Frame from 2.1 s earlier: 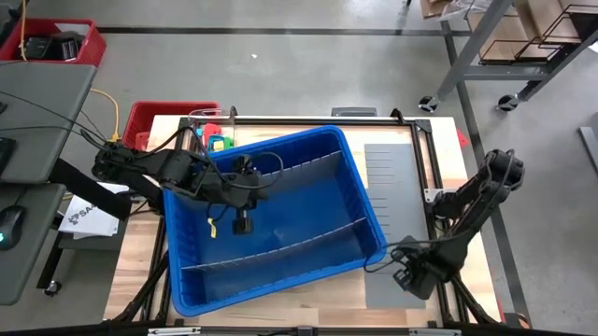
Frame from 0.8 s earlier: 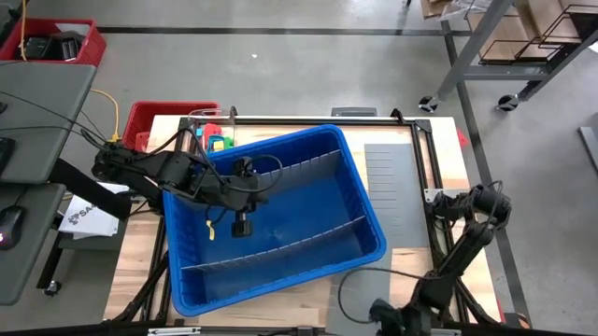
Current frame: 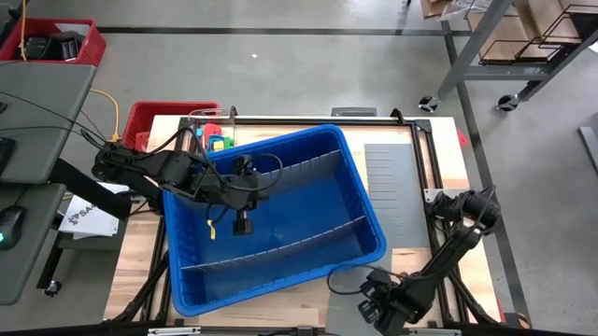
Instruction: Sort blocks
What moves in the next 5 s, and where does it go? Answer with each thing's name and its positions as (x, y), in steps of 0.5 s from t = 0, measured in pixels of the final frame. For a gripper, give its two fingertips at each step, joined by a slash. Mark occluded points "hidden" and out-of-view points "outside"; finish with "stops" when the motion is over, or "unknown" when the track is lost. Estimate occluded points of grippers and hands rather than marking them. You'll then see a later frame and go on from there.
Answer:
robot's right gripper: (375, 297)/(375, 297) (387, 326)/(387, 326) (357, 309)/(357, 309) (353, 306)/(353, 306) (363, 326)/(363, 326) (348, 324)/(348, 324) outside outside outside outside outside

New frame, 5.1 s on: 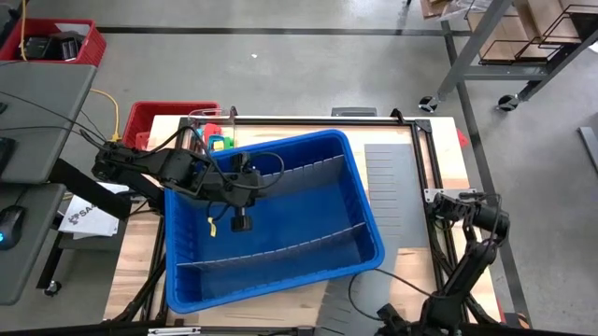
blue plastic bin: (270, 220) (264, 226) stops
grey slotted divider sheet: (361, 285) (371, 301) (404, 285) (404, 247) (385, 176) (338, 141) (323, 192) (320, 196) (316, 183) (317, 177) (296, 169)
robot's left gripper: (265, 195)/(265, 195) (264, 201)/(264, 201) (262, 192)/(262, 192) (274, 162)/(276, 168) (266, 96)/(271, 113) (211, 85)/(210, 101) (193, 134)/(189, 144) (209, 164)/(206, 175) (223, 164)/(220, 176) (234, 176)/(234, 180) (211, 160)/(211, 160)
robot's right gripper: outside outside outside (434, 250)/(434, 250) (402, 184)/(402, 184) (399, 139)/(399, 139) (378, 178)/(378, 178) (384, 156)/(384, 156) (387, 152)/(387, 152) (389, 150)/(389, 150) (384, 160)/(384, 160)

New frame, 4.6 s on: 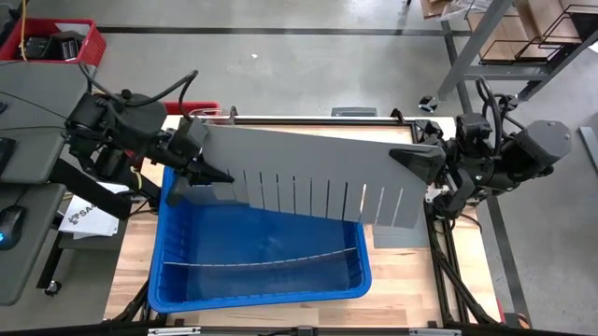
blue plastic bin: (260, 229) (260, 229) (260, 229) (260, 229) (261, 229) (271, 216) stops
grey slotted divider sheet: (318, 176) (291, 167) (239, 120) (229, 84) (229, 69) (234, 75) (243, 81) (238, 62) (244, 66) (254, 75) (264, 80)
robot's left gripper: (234, 179)/(234, 180) (206, 156)/(206, 156) (185, 127)/(185, 127) (178, 92)/(178, 92) (166, 67)/(166, 67) (169, 73)/(169, 73) (181, 78)/(181, 78) (172, 59)/(172, 59) (175, 67)/(175, 67) (186, 72)/(186, 72) (205, 80)/(205, 80)
robot's right gripper: (389, 150)/(389, 150) (379, 164)/(379, 164) (370, 200)/(368, 192) (348, 239)/(348, 239) (345, 325)/(345, 325) (363, 262)/(363, 262) (357, 256)/(357, 256) (265, 248)/(265, 248) (282, 311)/(282, 311) (355, 293)/(355, 293) (367, 253)/(367, 253)

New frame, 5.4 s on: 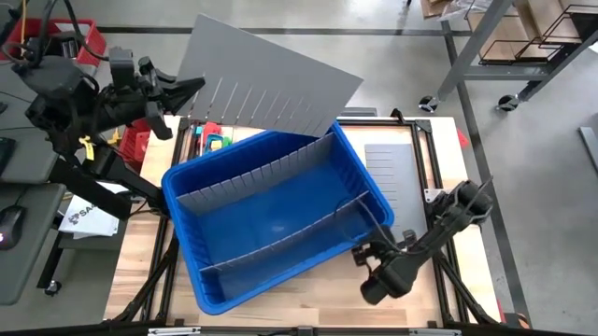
blue plastic bin: (276, 212) (277, 209) (278, 210) (278, 210) (279, 212) (286, 221) (296, 224) (297, 223) (299, 214) (301, 198) (301, 190)
grey slotted divider sheet: (264, 80) (267, 82) (266, 77) (264, 76) (264, 78) (263, 82) (264, 81) (264, 82) (264, 81) (264, 80) (245, 73)
robot's right gripper: (377, 233)/(377, 233) (399, 209)/(399, 209) (341, 245)/(341, 245) (267, 277)/(267, 277) (254, 282)/(254, 282) (315, 289)/(315, 289) (330, 291)/(330, 291) outside (332, 319)/(332, 319) (327, 289)/(327, 289) (326, 281)/(326, 281)

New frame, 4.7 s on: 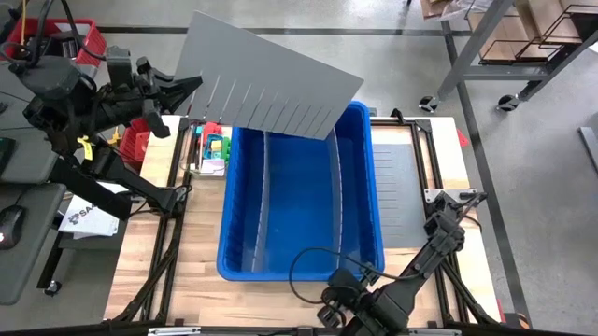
grey slotted divider sheet: (263, 79) (232, 68) (201, 57) (182, 48) (215, 46) (248, 45) (255, 54) (275, 88) (312, 127) (319, 84) (311, 56)
robot's left gripper: (201, 77)/(201, 77) (195, 77)/(195, 77) (147, 71)/(147, 71) (80, 42)/(80, 42) (101, 38)/(101, 38) (146, 40)/(146, 40) (149, 34)/(149, 34) (180, 80)/(179, 81) (201, 105)/(200, 108) (164, 81)/(166, 85) (195, 84)/(199, 98)
robot's right gripper: (331, 283)/(331, 283) (329, 276)/(329, 276) (352, 190)/(353, 189) (335, 95)/(341, 82) (333, 66)/(331, 50) (363, 64)/(352, 46) (362, 63)/(361, 61) (377, 90)/(377, 90) (377, 98)/(377, 98) (381, 56)/(381, 56) (408, 17)/(408, 17)

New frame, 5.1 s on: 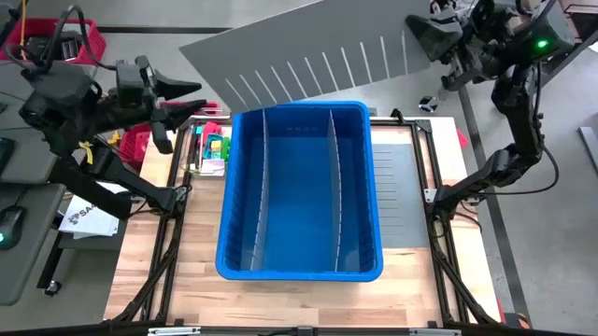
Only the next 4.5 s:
grey slotted divider sheet: (310, 54) (310, 56) (306, 62) (296, 63) (284, 68) (283, 100) (290, 130) (294, 131) (297, 124) (298, 120)
robot's left gripper: (201, 86)/(205, 100) (202, 78)/(206, 91) (210, 79)/(213, 93) (214, 84)/(214, 89) (184, 68)/(184, 68) (201, 103)/(201, 103) (221, 135)/(221, 135) (235, 130)/(235, 130) (244, 121)/(244, 121) (239, 124)/(239, 124)
robot's right gripper: (408, 17)/(408, 17) (416, 22)/(416, 22) (418, 23)/(418, 23) (416, 26)/(416, 26) (376, 69)/(376, 69) (364, 103)/(364, 103) (362, 144)/(362, 144) (356, 133)/(356, 133) (356, 126)/(356, 126) (351, 123)/(351, 123)

